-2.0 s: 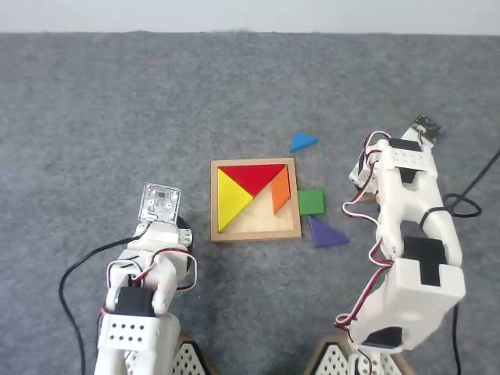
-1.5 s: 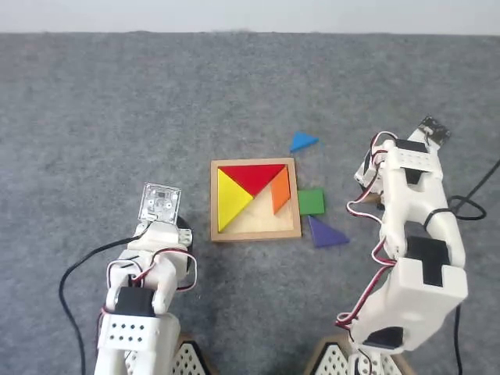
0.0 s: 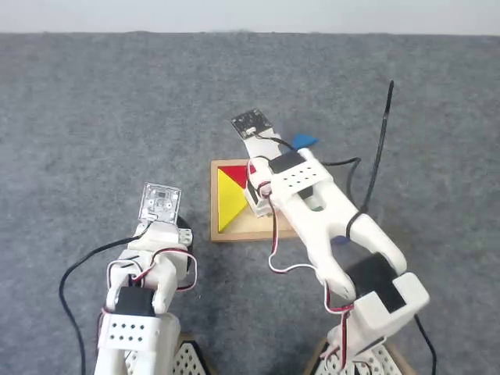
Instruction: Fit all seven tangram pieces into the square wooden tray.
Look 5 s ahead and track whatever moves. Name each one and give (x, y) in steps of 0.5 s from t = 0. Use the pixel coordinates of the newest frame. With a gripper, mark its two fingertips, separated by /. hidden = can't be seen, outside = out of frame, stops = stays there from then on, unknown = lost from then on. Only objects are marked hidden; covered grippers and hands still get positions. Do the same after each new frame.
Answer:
right gripper: (264, 204)/(281, 195) (265, 203)/(283, 195) (269, 201)/(286, 195) (272, 199)/(290, 194) (276, 197)/(294, 194) (261, 201)/(279, 196) (253, 203)/(277, 198) (285, 190)/(308, 185) (311, 195)/(334, 188) (295, 208)/(322, 197) (298, 205)/(326, 196)

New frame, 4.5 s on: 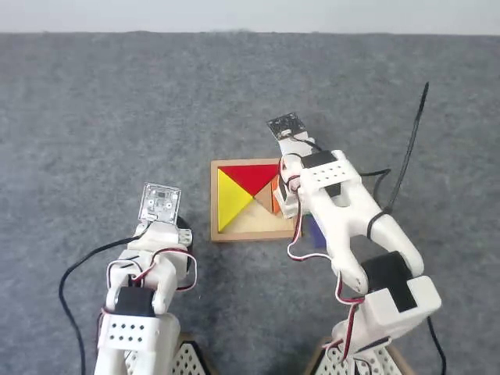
green square: hidden (311, 202) hidden (327, 196) hidden hidden hidden hidden hidden hidden (259, 211)
right gripper: (295, 208)/(322, 197) (298, 205)/(326, 196) (305, 203)/(330, 195) (314, 200)/(340, 193) (294, 208)/(317, 197) (273, 216)/(295, 201) (253, 224)/(273, 205) (252, 222)/(273, 203) (250, 221)/(273, 201) (249, 219)/(273, 198) (304, 217)/(328, 199)

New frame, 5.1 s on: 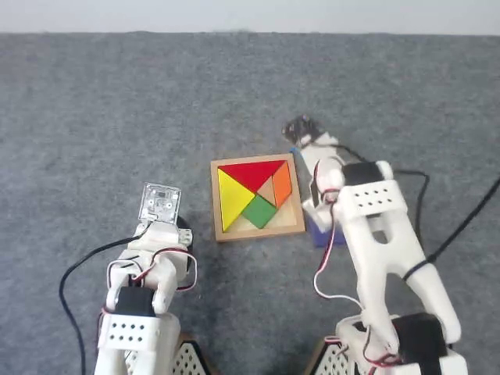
purple triangle: (324, 234) hidden hidden hidden hidden (319, 222) hidden hidden hidden hidden (338, 224)
right gripper: (315, 216)/(339, 199) (310, 242)/(334, 222) (307, 248)/(330, 227) (307, 246)/(331, 225) (314, 239)/(337, 219) (325, 232)/(348, 214) (311, 235)/(333, 215) (310, 232)/(332, 213) (322, 228)/(343, 211) (334, 227)/(357, 211) (328, 227)/(352, 212)

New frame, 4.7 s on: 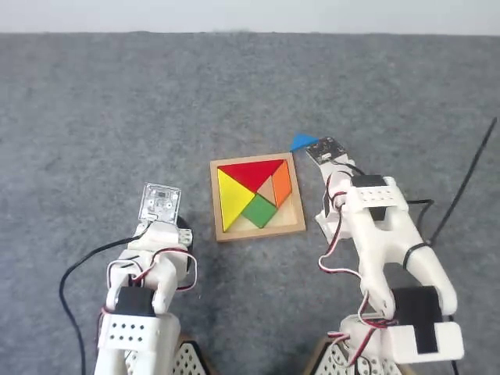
purple triangle: hidden (338, 224) hidden hidden hidden hidden hidden (281, 216) stops
right gripper: (329, 230)/(352, 213) (328, 224)/(352, 211) (328, 227)/(349, 213) (328, 228)/(348, 215) (313, 224)/(332, 209) (286, 222)/(297, 202) (284, 225)/(281, 203) (291, 223)/(278, 205) (295, 223)/(277, 201) (293, 199)/(298, 173) (288, 221)/(299, 200)

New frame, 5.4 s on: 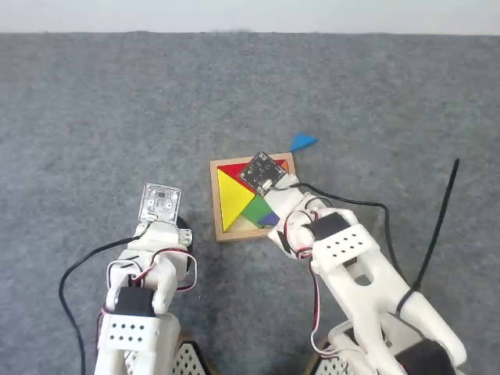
small blue triangle: (302, 141) (302, 141) (302, 141) (302, 141) (302, 141) (301, 141) (298, 141) (297, 146) (301, 155) hidden hidden
right gripper: (284, 238)/(299, 221) (287, 236)/(303, 220) (291, 234)/(306, 219) (291, 196)/(309, 190) (291, 159)/(311, 162) (291, 130)/(313, 139) (289, 133)/(310, 141) (292, 139)/(310, 147) (319, 141)/(337, 150) (282, 155)/(306, 149) (294, 159)/(315, 150)

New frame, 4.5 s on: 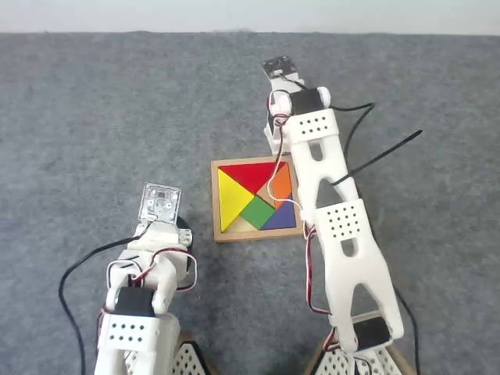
small blue triangle: hidden hidden (313, 163) (317, 163) (319, 163) (301, 177) (272, 200) hidden hidden hidden hidden
right gripper: (282, 155)/(306, 149) (294, 159)/(315, 150) (304, 162)/(323, 151) (307, 164)/(324, 154) (309, 165)/(325, 155) (290, 180)/(305, 170) (256, 209)/(270, 197) (246, 219)/(259, 207) (236, 230)/(248, 217) (247, 228)/(260, 214) (258, 226)/(272, 211)

